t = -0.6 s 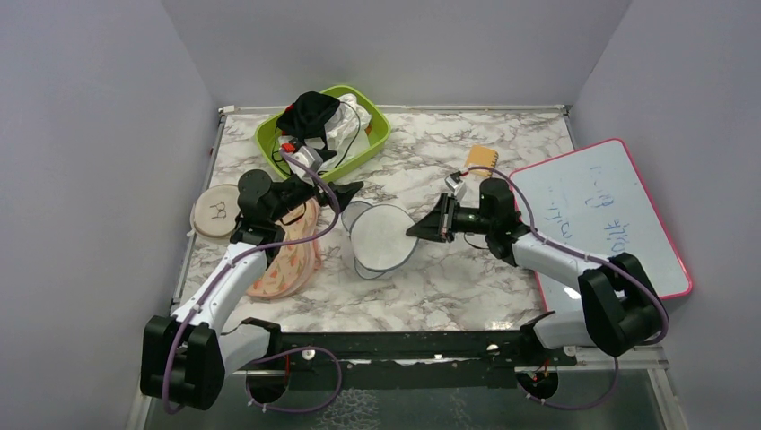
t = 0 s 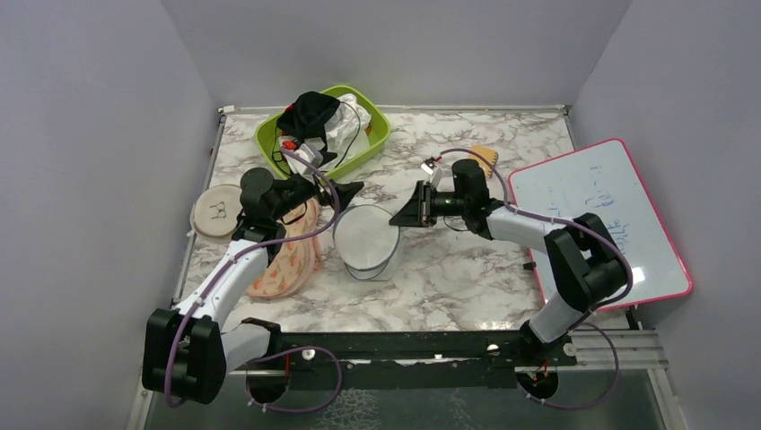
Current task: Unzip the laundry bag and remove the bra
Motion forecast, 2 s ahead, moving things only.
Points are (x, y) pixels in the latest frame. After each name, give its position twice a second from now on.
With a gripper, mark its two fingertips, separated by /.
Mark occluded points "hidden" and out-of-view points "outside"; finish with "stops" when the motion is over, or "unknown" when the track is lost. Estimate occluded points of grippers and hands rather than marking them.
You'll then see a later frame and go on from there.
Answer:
robot's left gripper: (338, 153)/(363, 181) (338, 153)/(363, 181) (338, 154)/(363, 181) (338, 154)/(363, 181) (282, 139)/(322, 149)
robot's right gripper: (390, 222)/(392, 223) (390, 235)/(392, 235) (389, 229)/(400, 229) (413, 217)/(428, 212) (480, 169)/(515, 154)

